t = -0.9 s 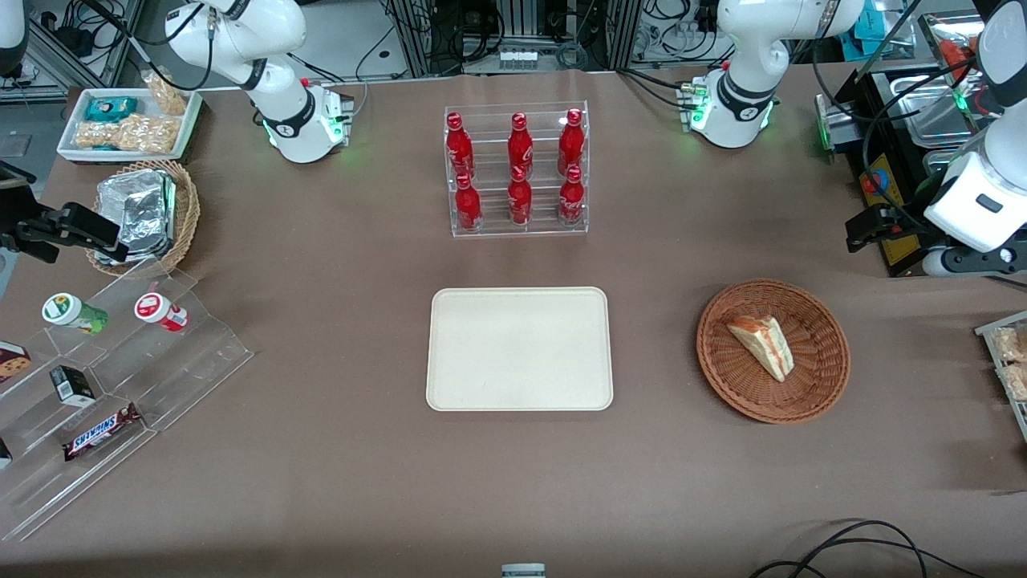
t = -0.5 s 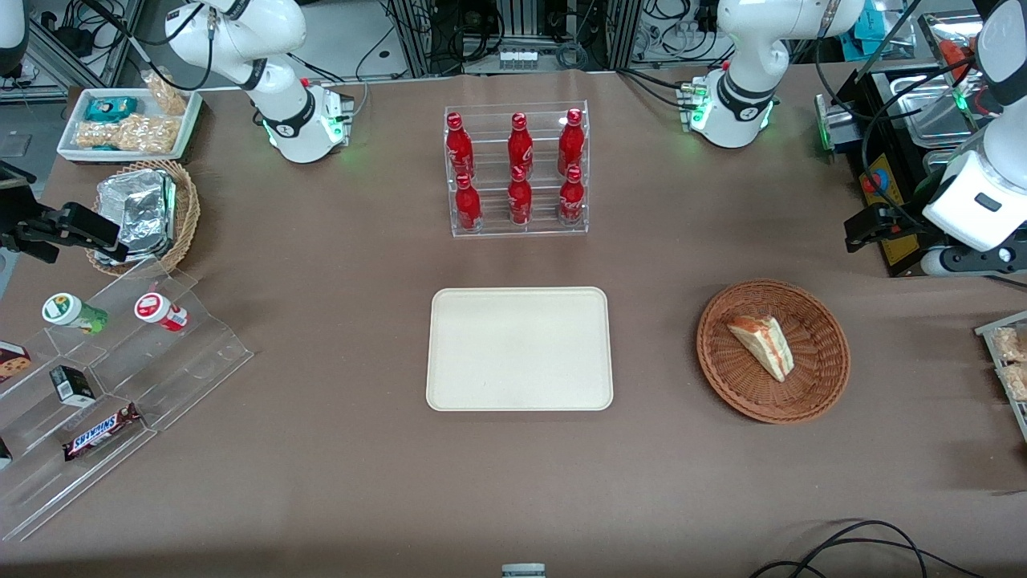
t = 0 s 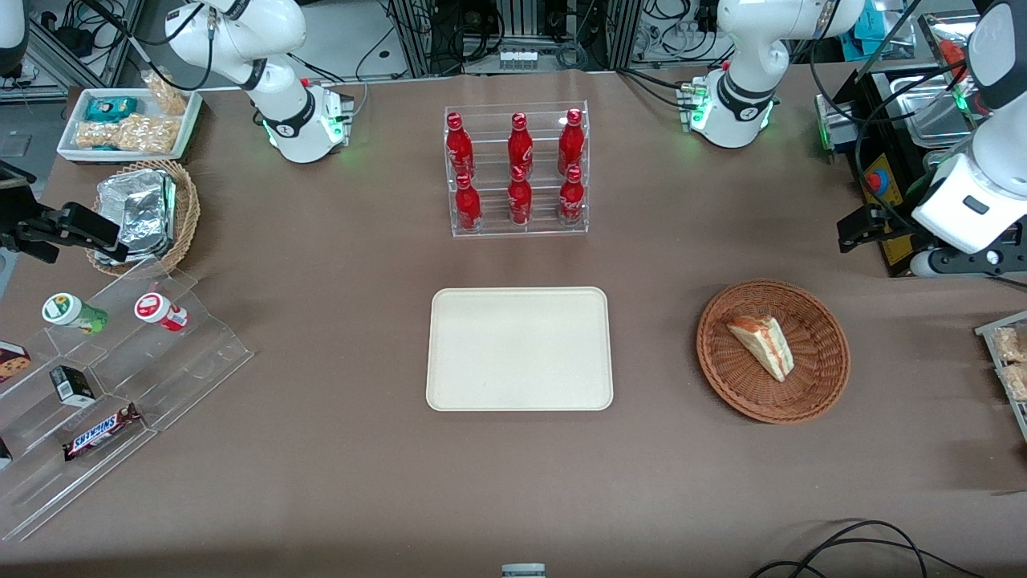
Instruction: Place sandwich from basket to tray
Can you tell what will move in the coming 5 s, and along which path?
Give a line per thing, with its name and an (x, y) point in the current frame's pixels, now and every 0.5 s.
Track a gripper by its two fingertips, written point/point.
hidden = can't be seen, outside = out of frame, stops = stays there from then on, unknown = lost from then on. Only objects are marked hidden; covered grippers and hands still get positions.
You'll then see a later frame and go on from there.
triangular sandwich: (764, 345) (764, 345) (764, 345) (764, 345) (764, 343) (737, 343) (662, 349) (552, 356) (512, 345) stops
gripper: (844, 247)/(909, 244) (811, 267)/(870, 265) (770, 314)/(816, 301) (760, 342)/(784, 306) (752, 343)/(770, 314) (761, 327)/(769, 315) (669, 322)/(675, 318) (554, 331)/(562, 330) (515, 323)/(522, 322) (509, 328)/(521, 325) (495, 334)/(535, 324)

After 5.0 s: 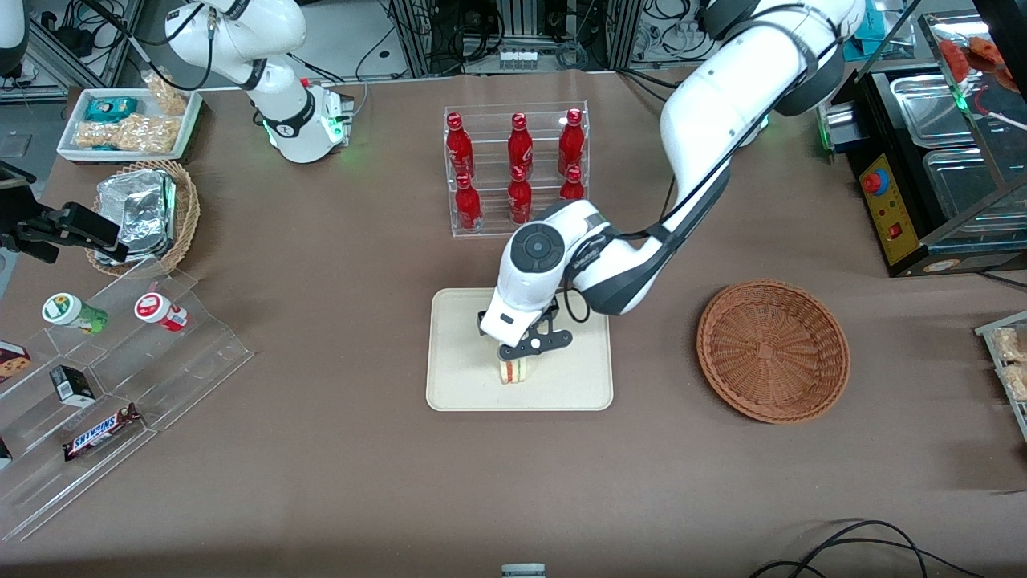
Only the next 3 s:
gripper: (495, 333)/(534, 324) (551, 306)/(602, 287) (657, 329)/(705, 302) (722, 304)/(773, 280) (816, 251)/(876, 239) (841, 238)/(907, 240) (876, 255)/(945, 256)

